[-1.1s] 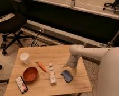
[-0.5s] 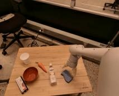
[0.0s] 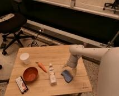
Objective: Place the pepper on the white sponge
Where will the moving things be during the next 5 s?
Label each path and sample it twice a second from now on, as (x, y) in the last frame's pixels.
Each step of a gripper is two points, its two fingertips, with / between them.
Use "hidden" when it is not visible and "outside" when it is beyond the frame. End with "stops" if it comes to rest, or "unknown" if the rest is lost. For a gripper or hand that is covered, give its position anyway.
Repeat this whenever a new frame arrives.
robot's right gripper: (63, 68)/(74, 75) (63, 68)/(74, 75) (63, 68)/(74, 75) (63, 68)/(74, 75) (61, 65)/(73, 70) (51, 63)/(65, 64) (41, 64)/(54, 60) (35, 65)/(47, 59) (34, 64)/(45, 58) (35, 65)/(46, 59) (36, 67)/(45, 62)

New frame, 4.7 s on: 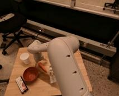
orange carrot: (42, 67) (42, 67) (43, 67) (45, 67) (53, 65) (62, 65) (65, 69) (68, 73) (67, 77) (66, 77) (69, 77)
robot's right gripper: (35, 66)/(45, 60) (38, 66)/(44, 63) (41, 65)/(42, 65) (42, 64)/(43, 63) (52, 59)/(53, 59) (64, 60)/(65, 60) (67, 66)/(68, 66) (67, 69)/(68, 69) (65, 72)/(70, 73) (60, 70)/(72, 72) (61, 69)/(73, 71)

